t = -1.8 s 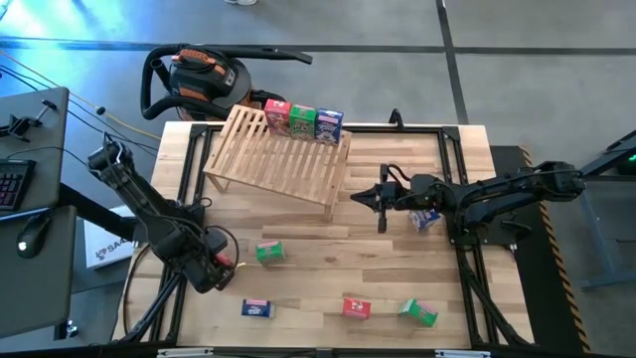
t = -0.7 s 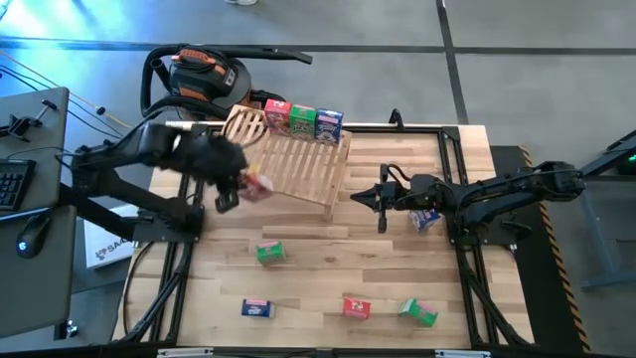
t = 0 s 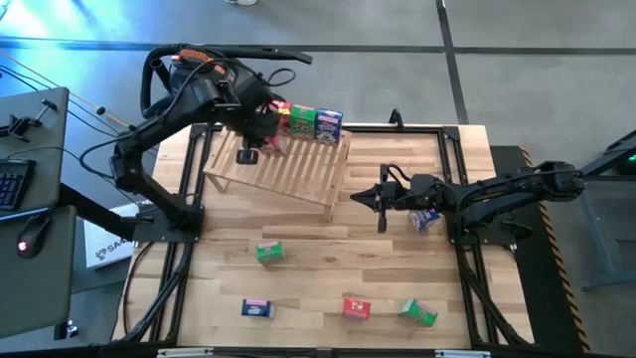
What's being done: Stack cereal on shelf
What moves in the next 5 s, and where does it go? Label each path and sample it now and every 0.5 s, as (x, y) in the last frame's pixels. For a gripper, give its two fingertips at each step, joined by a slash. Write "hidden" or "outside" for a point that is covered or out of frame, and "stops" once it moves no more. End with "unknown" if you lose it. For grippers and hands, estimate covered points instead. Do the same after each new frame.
red cereal box: (273, 141) (274, 138) (274, 135) (273, 132) stops
robot's left gripper: (266, 136)/(265, 142) (268, 130)/(267, 142) (268, 127)/(267, 140) (267, 126)/(267, 139) (261, 119)/(260, 136) (259, 147)/(261, 154) (267, 150)/(268, 153) (266, 143)/(268, 146) (271, 146)/(272, 148) (279, 143)/(280, 146) (274, 159)/(274, 163)

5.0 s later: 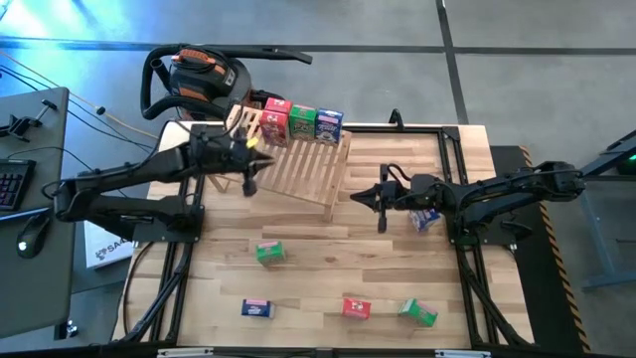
green cereal box: (270, 253) (270, 253) (270, 253) (270, 253) hidden hidden hidden hidden (300, 166) (302, 145) (299, 140)
robot's left gripper: (274, 159)/(274, 163) (273, 203)/(272, 206) (264, 230)/(264, 240) (261, 237)/(264, 256) (266, 238)/(268, 258) (268, 237)/(270, 257) (264, 241)/(264, 254) (272, 201)/(273, 213) (290, 155)/(289, 167) (290, 138)/(289, 151) (292, 135)/(290, 151)

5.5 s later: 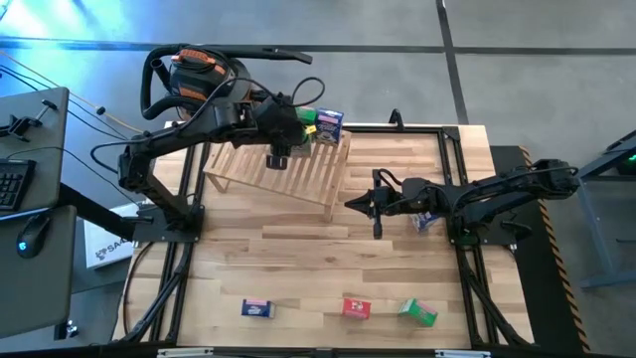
robot's left gripper: (295, 124)/(294, 140) (288, 148)/(288, 156) (293, 146)/(294, 147) (296, 147)/(296, 149) (304, 149)/(304, 150) (307, 152)/(308, 154) (296, 174)/(296, 176) (281, 184)/(281, 185) (276, 186)/(276, 187) stops
robot's right gripper: (344, 205)/(344, 205) (345, 205)/(345, 205) (345, 205)/(345, 205) (345, 205)/(345, 205) (345, 205)/(345, 205) (345, 201)/(345, 198) (347, 203)/(351, 190) (372, 212)/(382, 199) (418, 217)/(436, 208) (420, 217)/(438, 210) (403, 216)/(414, 210)

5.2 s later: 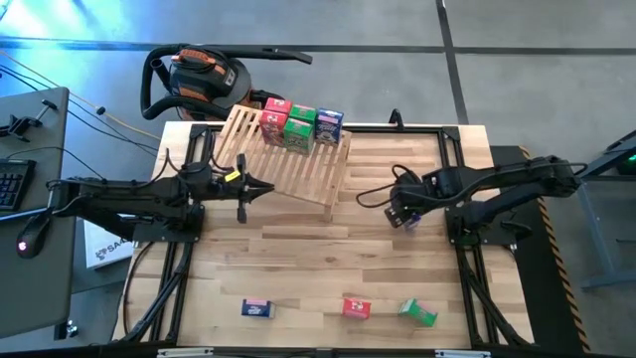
blue cereal box: (413, 214) (415, 212) (417, 211) hidden (392, 210) (361, 180) (330, 149) (324, 143) stops
robot's right gripper: (397, 211)/(407, 205) (408, 214)/(425, 203) (409, 218)/(426, 208) (408, 217)/(422, 210) (390, 210)/(398, 206) (345, 171)/(350, 162) (328, 153)/(332, 143) (324, 147)/(331, 129) (344, 155)/(348, 146) (338, 151)/(338, 149) (347, 152)/(348, 151)

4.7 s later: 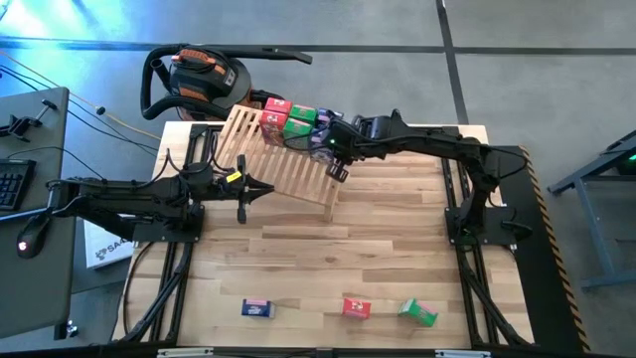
robot's right gripper: (338, 151)/(339, 150) (337, 163)/(338, 162) (323, 152)/(324, 151) (318, 152)/(319, 150) (311, 196)/(311, 196) (326, 253)/(326, 251) (396, 317)/(408, 302) (421, 326)/(436, 312) (417, 325)/(431, 310) (422, 320)/(436, 305) (416, 326)/(429, 309)

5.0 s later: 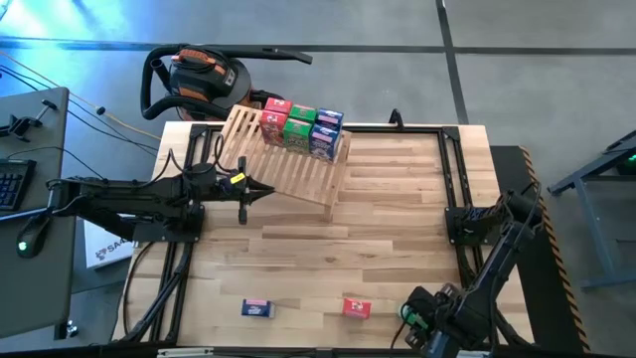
green cereal box: (415, 314) (405, 298) (393, 277) (380, 255) (373, 243) (374, 246) (374, 249) (378, 248) stops
red cereal box: (356, 308) (356, 308) (345, 304) (334, 299) (328, 296) stops
robot's left gripper: (275, 189)/(275, 191) (275, 190)/(275, 191) (275, 193)/(275, 195) (279, 208)/(279, 209) (285, 222)/(284, 224) (293, 229)/(293, 230) stops
robot's right gripper: (416, 326)/(429, 309) (413, 321)/(425, 305) (414, 321)/(419, 314) (397, 263)/(398, 262) (389, 256)/(390, 255) (364, 254)/(364, 254) (350, 236)/(350, 236) (379, 264)/(379, 264) (381, 271)/(393, 265) (376, 261)/(397, 259) (370, 261)/(390, 254)

